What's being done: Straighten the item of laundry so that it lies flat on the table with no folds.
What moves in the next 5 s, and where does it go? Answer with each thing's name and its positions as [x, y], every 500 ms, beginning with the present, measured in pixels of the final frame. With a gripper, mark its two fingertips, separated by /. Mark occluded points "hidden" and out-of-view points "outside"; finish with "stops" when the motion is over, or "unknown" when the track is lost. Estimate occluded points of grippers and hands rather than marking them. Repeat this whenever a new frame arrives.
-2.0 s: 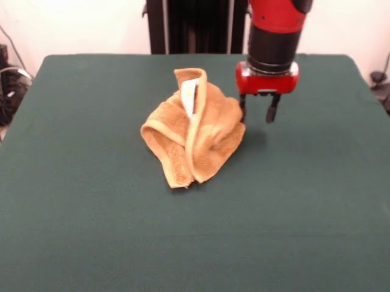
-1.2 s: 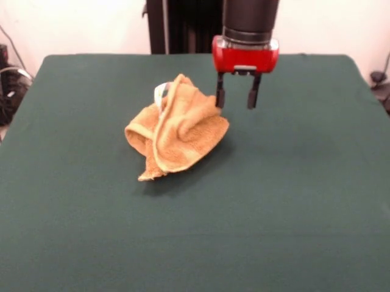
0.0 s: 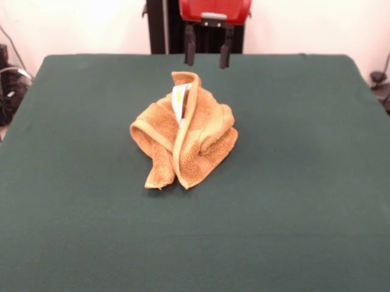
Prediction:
orange towel: [184, 131] [184, 131] [184, 131] [184, 131] [184, 131] [184, 131] [184, 131] [186, 130] [185, 130] [179, 126] [173, 116]
gripper: [220, 64]/[194, 61] [220, 67]/[195, 65] [219, 74]/[195, 72] [211, 74]/[187, 71] [206, 74]/[182, 71] [205, 82]/[181, 80] [206, 89]/[189, 87] [201, 88]/[201, 88] [198, 87]/[198, 87] [187, 71]/[187, 71] [172, 50]/[172, 50]

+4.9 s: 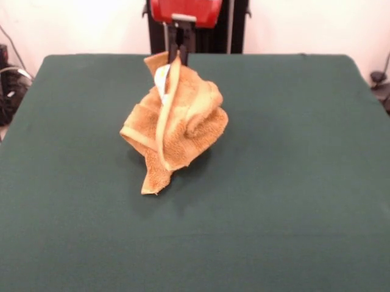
orange towel: [173, 119] [172, 110] [183, 107] [182, 101] [170, 93] [156, 77] [160, 69] [170, 61] [166, 48] [163, 36] [166, 31]
gripper: [179, 62]/[179, 62] [174, 45]/[174, 45] [194, 37]/[194, 37] [187, 28]/[187, 28] [162, 16]/[162, 16] outside outside outside outside outside outside

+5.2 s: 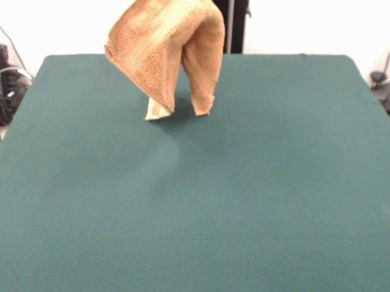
orange towel: [168, 30] [140, 28] [128, 36] [146, 34] [152, 32] [160, 35] [169, 54] [173, 72] [185, 87] [200, 97] [211, 102]
gripper: outside outside outside outside outside outside outside outside [210, 10]/[210, 10] [247, 35]/[247, 35] [265, 51]/[265, 51]

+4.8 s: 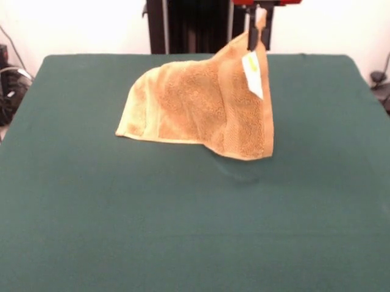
orange towel: [205, 100] [223, 105] [240, 110] [249, 115] [251, 120] [247, 120] [249, 149] stops
gripper: [262, 48]/[262, 48] [290, 56]/[290, 56] [312, 57]/[312, 57] [326, 66]/[326, 66] [328, 74]/[328, 74] [311, 54]/[310, 54] [311, 29]/[279, 25] [312, 28]/[280, 24] [283, 13]/[251, 8] [235, 48]/[206, 40] [209, 82]/[184, 74]

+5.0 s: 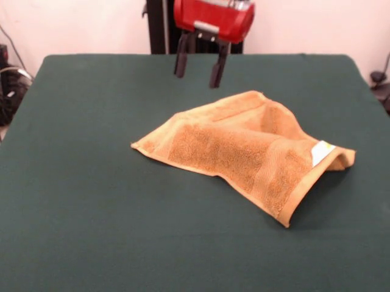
orange towel: [249, 149] [249, 149] [249, 149] [249, 149] [249, 149] [254, 150] [261, 151] stops
gripper: [209, 82]/[184, 74] [226, 96]/[201, 89] [250, 104]/[226, 97] [258, 117]/[236, 110] [253, 126]/[232, 120] [277, 137]/[256, 131] [305, 133]/[284, 126] [299, 122]/[277, 116] [264, 117]/[243, 111] [263, 125]/[243, 118] [263, 118]/[244, 111]

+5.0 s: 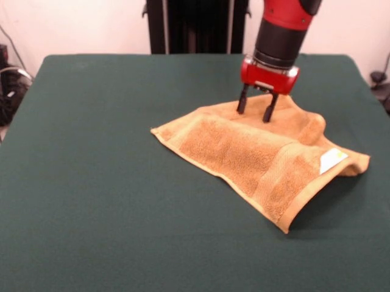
gripper: [263, 118]/[244, 111] [264, 97]/[246, 91] [268, 96]/[250, 90] [267, 96]/[250, 89] [267, 96]/[250, 89] [261, 97]/[244, 90] [247, 104]/[229, 96] [249, 115]/[231, 106] [255, 122]/[236, 114] stops

